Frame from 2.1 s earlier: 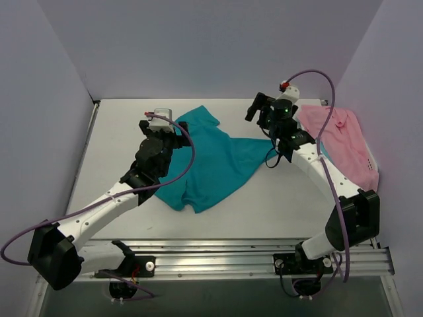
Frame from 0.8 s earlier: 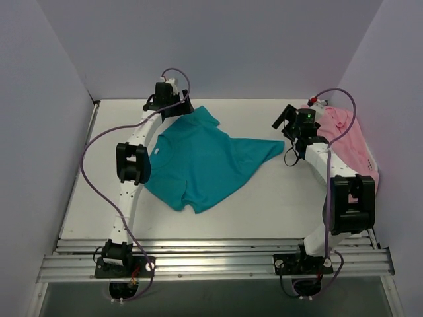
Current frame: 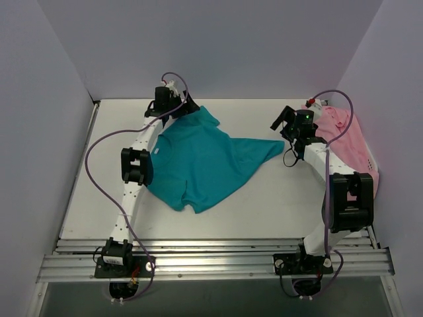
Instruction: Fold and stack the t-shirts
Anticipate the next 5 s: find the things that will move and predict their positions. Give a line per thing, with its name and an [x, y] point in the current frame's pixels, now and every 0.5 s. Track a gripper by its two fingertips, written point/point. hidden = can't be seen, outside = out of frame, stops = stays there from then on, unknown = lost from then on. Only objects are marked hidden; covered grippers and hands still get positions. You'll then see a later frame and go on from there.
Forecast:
teal t-shirt: [204, 160] [203, 161] [202, 162] [197, 162] [197, 162] [197, 162] [197, 157] [217, 151] [230, 182] [219, 177] [209, 172]
robot's left gripper: [187, 111]/[200, 107] [196, 112]/[198, 112] [185, 118]/[185, 118] [177, 117]/[177, 117] [178, 117]/[178, 117] [178, 117]/[178, 117] [173, 113]/[173, 113] [123, 120]/[123, 120] [108, 144]/[108, 144] [176, 117]/[176, 117] [172, 108]/[172, 108]
robot's right gripper: [275, 123]/[292, 135] [275, 124]/[291, 136] [273, 131]/[289, 143] [272, 134]/[287, 146] [268, 128]/[276, 135] [269, 132]/[269, 132] [258, 117]/[258, 117] [328, 118]/[328, 118] [370, 114]/[370, 114] [263, 122]/[263, 122] [256, 116]/[256, 116]

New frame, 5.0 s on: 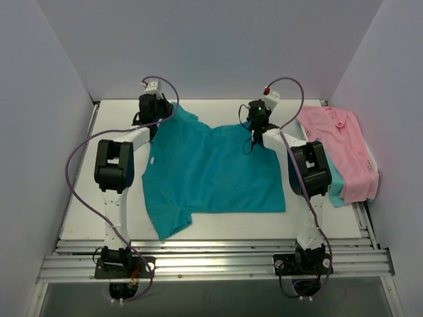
teal t-shirt: [208, 172] [206, 151] stops
robot's left gripper: [172, 104]/[172, 104] [154, 96]/[171, 92] [142, 126]/[160, 119] [160, 148]/[178, 142] [161, 147]/[178, 141] [162, 146]/[178, 140] [163, 147]/[179, 141] [165, 145]/[180, 140] [166, 145]/[181, 140] [161, 150]/[176, 144] [155, 167]/[172, 159]
robot's right gripper: [257, 112]/[257, 112] [250, 99]/[268, 107] [256, 111]/[274, 121] [248, 108]/[263, 116] [250, 115]/[263, 123] [252, 119]/[257, 122] [254, 121]/[254, 121] [255, 102]/[256, 102] [266, 101]/[280, 113] [270, 100]/[286, 114] [263, 157]/[280, 170]

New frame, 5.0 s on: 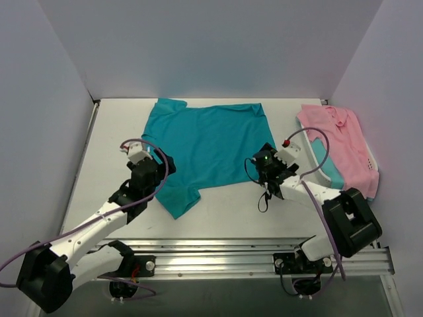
robot's left gripper: [155, 167]/[172, 159] [157, 201]/[173, 193] [164, 198]/[177, 190] [164, 203]/[180, 194] [170, 215]/[187, 206] [182, 218]/[197, 208] [187, 213]/[187, 213] [169, 200]/[169, 200] [163, 197]/[163, 197] [160, 197]/[160, 197] [159, 197]/[159, 197]
robot's right gripper: [263, 157]/[280, 171] [267, 170]/[281, 186] [266, 163]/[278, 179] [266, 162]/[278, 178] [266, 162]/[278, 178] [267, 162]/[279, 178] [267, 162]/[279, 178] [269, 165]/[281, 181] [268, 160]/[278, 175] [271, 170]/[272, 171] [270, 175]/[270, 175]

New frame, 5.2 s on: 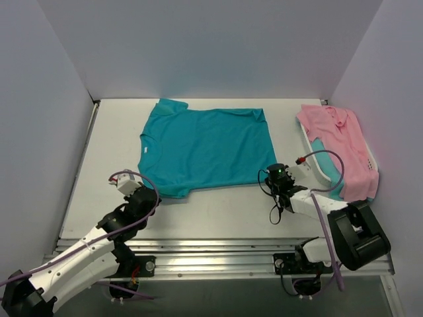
robot's left gripper: [156, 191]/[156, 191] [154, 182]/[154, 182] [160, 156]/[160, 156] [163, 142]/[164, 141] [154, 126]/[168, 117] [145, 103]/[158, 94] [150, 109]/[161, 99] [171, 109]/[183, 101] [173, 108]/[173, 108] stops
robot's right gripper: [271, 177]/[271, 177] [280, 172]/[280, 172] [275, 166]/[275, 166] [268, 154]/[268, 154] [266, 124]/[279, 139] [271, 103]/[284, 119] [267, 112]/[280, 127] [269, 114]/[281, 129] [270, 112]/[282, 127] [261, 105]/[273, 118] [260, 108]/[271, 120]

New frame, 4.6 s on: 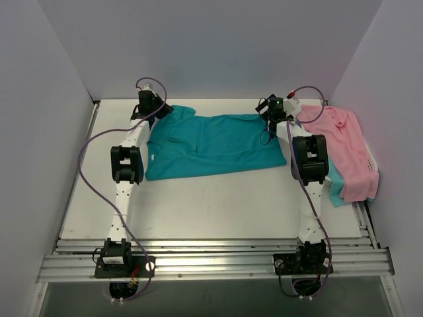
robot's left gripper: [172, 108]/[172, 108] [172, 108]/[172, 108] [173, 108]/[173, 108] [173, 108]/[173, 108] [173, 108]/[173, 108] [173, 107]/[173, 107] [170, 104]/[170, 104] [171, 94]/[171, 94] [171, 107]/[171, 107] [172, 129]/[172, 129] [157, 141]/[175, 140]
robot's right gripper: [261, 108]/[272, 121] [260, 106]/[271, 118] [256, 102]/[266, 113] [258, 109]/[268, 120] [262, 110]/[262, 110] [264, 105]/[264, 105] [267, 105]/[267, 105] [266, 110]/[266, 110] [269, 107]/[269, 107] [272, 130]/[272, 130] [274, 130]/[288, 145]

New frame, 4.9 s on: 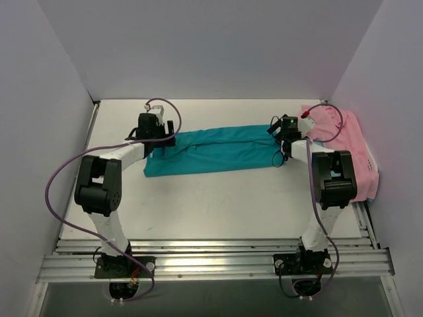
robot's left gripper: [158, 140]/[176, 139] [152, 135]/[169, 131] [154, 146]/[170, 142] [152, 149]/[168, 144] [151, 150]/[167, 145] [151, 150]/[167, 146] [151, 150]/[167, 146] [152, 150]/[168, 145] [152, 150]/[168, 145] [153, 152]/[168, 147] [158, 160]/[175, 153]
robot's right gripper: [273, 130]/[287, 145] [232, 103]/[248, 115] [186, 125]/[203, 130] [171, 124]/[187, 128] [174, 135]/[179, 136] [179, 141]/[179, 141] [179, 141]/[179, 141] [191, 157]/[191, 157] [191, 161]/[204, 162] [199, 166]/[214, 166] [206, 161]/[222, 163]

